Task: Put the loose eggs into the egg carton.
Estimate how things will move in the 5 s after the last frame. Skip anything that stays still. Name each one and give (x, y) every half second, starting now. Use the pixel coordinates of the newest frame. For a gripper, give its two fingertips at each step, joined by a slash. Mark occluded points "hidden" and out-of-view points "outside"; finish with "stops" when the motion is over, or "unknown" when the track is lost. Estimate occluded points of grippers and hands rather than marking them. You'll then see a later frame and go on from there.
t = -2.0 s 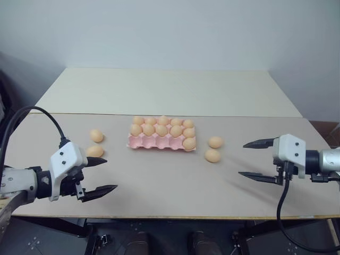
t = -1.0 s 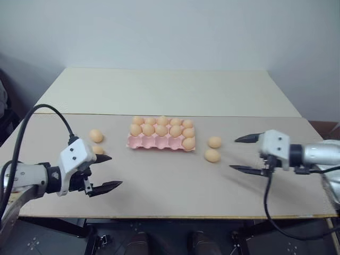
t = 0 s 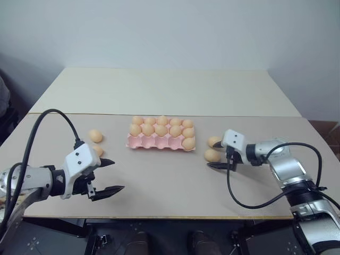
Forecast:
light brown egg: (212, 156) (210, 152) (181, 134) (173, 142) stops
light brown egg: (215, 142) (214, 142) (212, 142) hidden hidden (212, 141) (212, 141) (211, 141) (212, 141) (205, 124) (164, 127)
left gripper: (115, 163)/(125, 186) (115, 164)/(124, 188) (113, 164)/(122, 188) (108, 165)/(118, 189) (108, 163)/(119, 186) (108, 160)/(119, 184) (112, 158)/(121, 182) (112, 161)/(122, 185) (111, 161)/(121, 185) (110, 164)/(120, 188) (108, 165)/(118, 187)
right gripper: (212, 146)/(207, 164) (210, 146)/(205, 158) (181, 127)/(176, 141) (174, 125)/(168, 145) (203, 129)/(196, 149) (234, 134)/(226, 155) (220, 130)/(212, 148) (212, 132)/(205, 148) (209, 135)/(204, 146) (201, 117)/(197, 129) (160, 121)/(158, 134)

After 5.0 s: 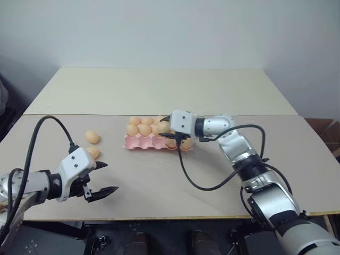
light brown egg: (164, 127) (159, 136) (158, 139) (157, 140) (158, 139) (161, 140) stops
light brown egg: (91, 153) (91, 154) (90, 154) (90, 154) (92, 153) (94, 152) (94, 152) (101, 148) (129, 130) (144, 131) (147, 141)
left gripper: (108, 165)/(118, 187) (101, 165)/(114, 187) (91, 163)/(106, 184) (53, 169)/(75, 185) (37, 163)/(64, 176) (69, 146)/(91, 154) (90, 145)/(109, 151) (99, 142)/(113, 147) (126, 123)/(141, 130) (140, 123)/(154, 131) (140, 125)/(154, 135)
right gripper: (160, 121)/(158, 134) (159, 127)/(156, 142) (169, 125)/(165, 146) (191, 135)/(186, 159) (190, 138)/(185, 163) (193, 137)/(186, 161) (195, 137)/(186, 160) (197, 134)/(187, 157) (197, 133)/(186, 155) (199, 135)/(187, 156) (200, 133)/(188, 155)

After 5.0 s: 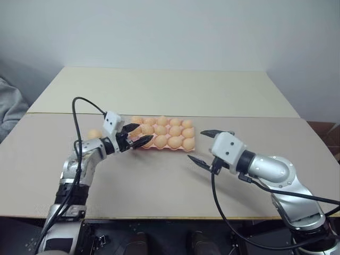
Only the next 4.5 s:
light brown egg: (95, 136) (92, 137) (97, 135) (97, 135) (96, 135) (102, 135) (124, 131) (134, 141) stops
left gripper: (140, 125)/(154, 135) (78, 141)/(100, 149) (64, 140)/(88, 144) (76, 123)/(98, 122) (89, 128)/(107, 128) (98, 127)/(108, 128) (124, 124)/(132, 128) (127, 123)/(143, 130) (93, 132)/(111, 141) (75, 144)/(95, 161)
right gripper: (200, 133)/(188, 155) (196, 134)/(185, 157) (188, 140)/(180, 164) (191, 139)/(182, 163) (193, 140)/(183, 164) (194, 139)/(184, 162) (194, 139)/(183, 161) (195, 139)/(184, 161) (196, 140)/(185, 162) (216, 139)/(209, 164)

